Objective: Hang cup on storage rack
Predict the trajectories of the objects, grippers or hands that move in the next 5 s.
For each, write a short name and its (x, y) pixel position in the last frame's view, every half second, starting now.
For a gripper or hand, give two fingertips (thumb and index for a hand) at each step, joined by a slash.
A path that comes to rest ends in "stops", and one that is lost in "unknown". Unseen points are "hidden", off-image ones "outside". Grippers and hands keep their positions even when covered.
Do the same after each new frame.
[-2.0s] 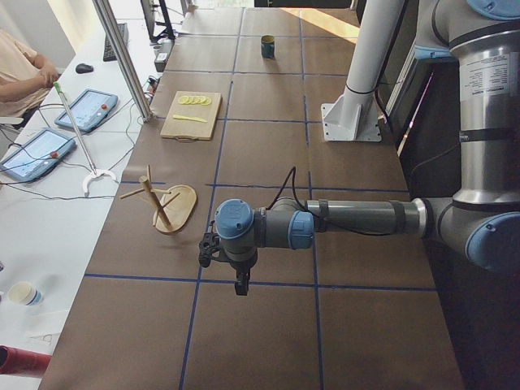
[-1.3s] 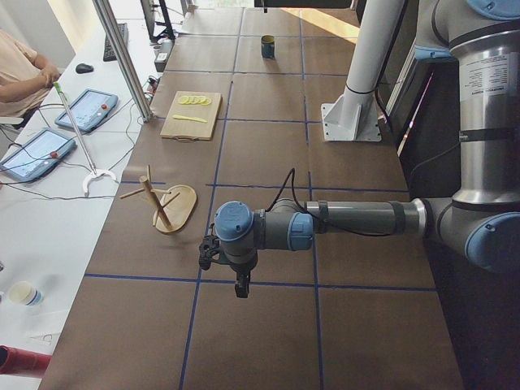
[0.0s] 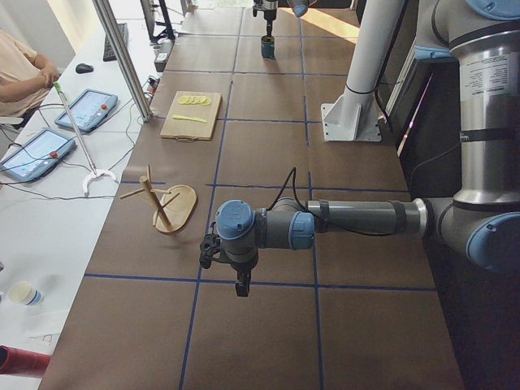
dark teal cup: (268, 46) (268, 48) (268, 50) (266, 60) (262, 80) (258, 101) (258, 110) (260, 113) stops
left gripper: (242, 297)/(242, 292) (242, 296)/(242, 291) (241, 296)/(241, 291) (241, 296)/(241, 291) (241, 295)/(241, 290) (241, 295)/(241, 290) (241, 295)/(241, 290) (241, 296)/(241, 291) (238, 293)/(239, 288) (231, 288)/(232, 283) (225, 282)/(226, 277)
right gripper: (269, 39)/(269, 36) (270, 41)/(270, 37) (269, 42)/(269, 39) (267, 51)/(267, 48) (263, 72)/(264, 69) (260, 93)/(261, 90) (256, 99)/(258, 95) (254, 97)/(255, 93) (252, 97)/(253, 92) outside outside
hand on the left: (54, 76)/(58, 80) (54, 76)/(58, 80) (54, 76)/(58, 80) (45, 65)/(48, 67) (28, 43)/(28, 41) (10, 22)/(9, 14) (6, 17)/(4, 8) (8, 20)/(6, 11) (12, 30)/(11, 24) (18, 50)/(19, 49) (24, 70)/(27, 74)
hand on the right: (42, 77)/(47, 86) (42, 77)/(47, 86) (42, 77)/(47, 86) (45, 77)/(49, 85) (50, 76)/(53, 83) (54, 76)/(57, 80) stops

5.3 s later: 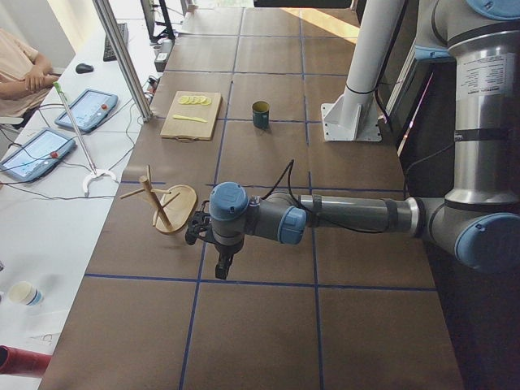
dark teal cup: (261, 115) (261, 115) (261, 115) hidden (261, 115) (261, 114) (261, 112) (261, 111) (254, 104) (237, 90) (207, 90)
left gripper: (220, 279)/(222, 274) (212, 244)/(212, 239) (211, 205)/(210, 199) (225, 153)/(225, 148) (248, 127)/(249, 123) (262, 121)/(264, 117) (263, 121)/(265, 116) (264, 120)/(266, 115) (258, 112)/(260, 107) (243, 94)/(245, 90) (215, 90)/(217, 86)
hand on the left: (28, 83)/(32, 90) (28, 82)/(32, 90) (28, 81)/(33, 89) (28, 76)/(35, 84) outside outside outside outside outside (37, 71)/(45, 83) (37, 72)/(44, 84)

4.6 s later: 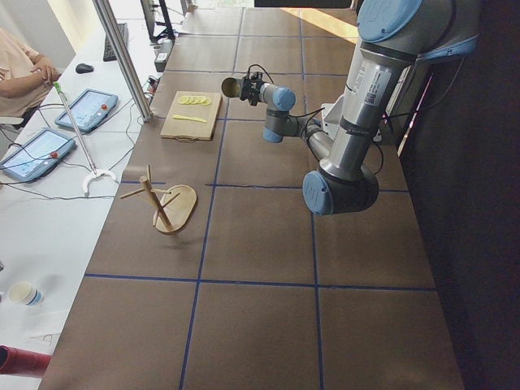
dark teal cup: (232, 87) (200, 91) (168, 97) (157, 123) (148, 149) (151, 158) (153, 167) (151, 171) stops
left gripper: (240, 90)/(241, 85) (207, 90)/(209, 86) (175, 91)/(178, 88) (166, 119)/(168, 115) (157, 145)/(160, 141) (160, 155)/(162, 152) (162, 165)/(165, 162) (159, 169)/(162, 164) (160, 171)/(163, 165) (179, 168)/(182, 163) (199, 169)/(204, 165)
hand on the left: (37, 71)/(45, 83) (37, 73)/(44, 84) (37, 73)/(42, 84) (18, 45)/(20, 46) (2, 20)/(0, 11) (2, 21)/(0, 12) (4, 24)/(2, 17) (21, 51)/(23, 54) (36, 73)/(40, 85) stops

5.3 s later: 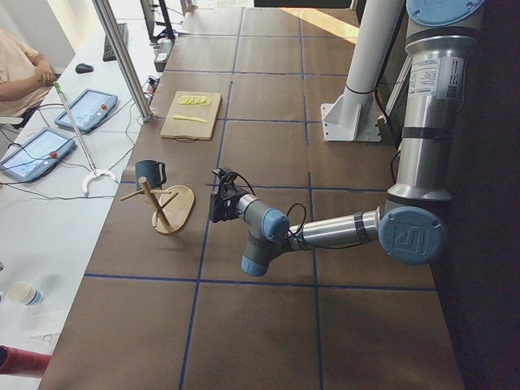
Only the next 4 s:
left gripper: (214, 172)/(219, 169) (199, 223)/(200, 219) (186, 273)/(183, 267) (210, 280)/(208, 275) (234, 288)/(234, 283) (240, 289)/(240, 284) (241, 288)/(241, 283) (240, 292)/(240, 288) (241, 294)/(241, 289)

